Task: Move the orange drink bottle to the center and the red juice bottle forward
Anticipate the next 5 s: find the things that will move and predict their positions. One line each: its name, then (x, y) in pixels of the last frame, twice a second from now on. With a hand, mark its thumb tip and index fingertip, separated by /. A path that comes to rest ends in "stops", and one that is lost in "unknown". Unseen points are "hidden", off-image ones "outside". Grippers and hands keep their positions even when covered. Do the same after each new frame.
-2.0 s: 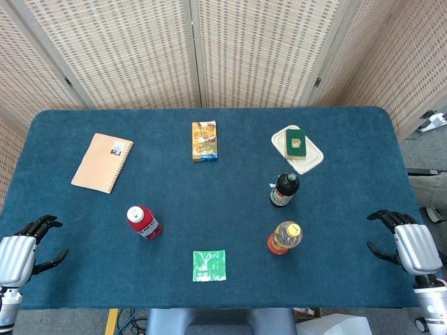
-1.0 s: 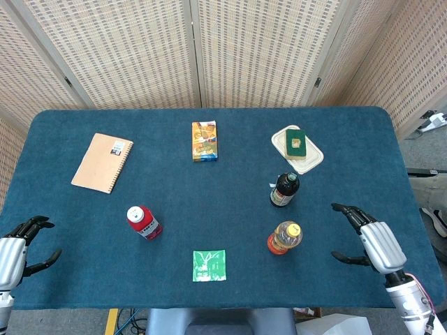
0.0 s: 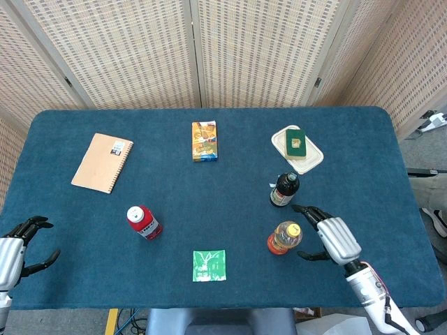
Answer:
orange drink bottle with yellow cap: (284, 238) (284, 238) (284, 237) (281, 231) (270, 214) (256, 201) (244, 192) (234, 185) (227, 184) (221, 186) (220, 186)
left robot hand: (59, 250)/(53, 225) (59, 250)/(53, 226) (59, 251)/(52, 226) (58, 250)/(52, 226) (57, 250)/(51, 226) (56, 249)/(49, 226) (55, 250)/(48, 227) (54, 249)/(47, 230) (54, 249)/(47, 234) (52, 249)/(44, 235) (52, 248)/(43, 235)
right robot hand: (298, 253)/(292, 206) (289, 251)/(282, 208) (284, 248)/(279, 218) (281, 241)/(279, 213) (269, 226)/(267, 196) (255, 214)/(254, 183) (243, 204)/(241, 173) (232, 196)/(231, 166) (225, 193)/(224, 164) (219, 195)/(218, 166) (217, 195)/(217, 166)

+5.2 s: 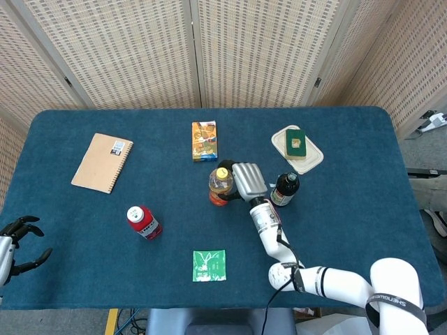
left robot hand: (52, 248)/(43, 235) (52, 248)/(43, 235) (52, 249)/(44, 236) (53, 250)/(46, 237) (57, 250)/(50, 236) (63, 248)/(57, 226) (79, 243)/(71, 209) (100, 239)/(93, 199) (119, 238)/(113, 196) (135, 238)/(131, 197) (148, 237)/(145, 197)
right robot hand: (218, 195)/(217, 166) (219, 195)/(218, 166) (221, 194)/(220, 157) (226, 194)/(224, 147) (244, 197)/(240, 146) (287, 206)/(284, 153) (328, 226)/(331, 176) (347, 242)/(354, 195) (356, 249)/(365, 202) (359, 250)/(369, 202) (360, 248)/(369, 202)

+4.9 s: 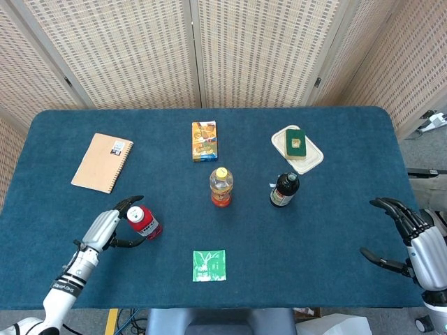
red juice bottle with white cap: (145, 223) (147, 223) (148, 224) (146, 223) (145, 214) (147, 199) (150, 190) (153, 185) (156, 183) stops
left robot hand: (146, 237)/(143, 197) (154, 234)/(153, 199) (155, 234)/(156, 205) (152, 230)/(153, 209) (154, 218)/(153, 200) (158, 203)/(155, 186) (160, 194)/(158, 177) (162, 188)/(160, 171) stops
right robot hand: (360, 248)/(369, 202) (360, 248)/(369, 202) (361, 248)/(370, 202) (361, 248)/(371, 201) (360, 247)/(370, 201) (359, 247)/(368, 200) (360, 245)/(369, 199) (361, 242)/(370, 196) stops

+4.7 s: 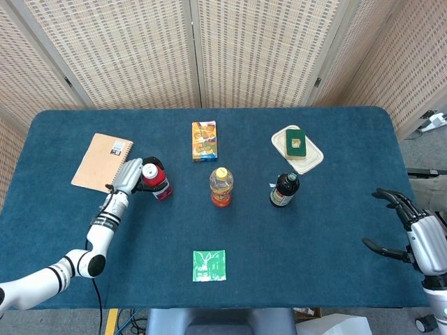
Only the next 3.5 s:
left robot hand: (166, 185)/(163, 168) (166, 187)/(163, 170) (166, 189)/(161, 155) (160, 189)/(154, 151) (153, 189)/(145, 147) (128, 199)/(118, 154) (92, 223)/(81, 178) (76, 240)/(64, 199)
right robot hand: (362, 239)/(372, 194) (362, 240)/(372, 195) (362, 240)/(372, 195) (361, 243)/(370, 197) (360, 245)/(368, 200) (361, 246)/(368, 202) (364, 246)/(371, 203) (365, 247)/(372, 204)

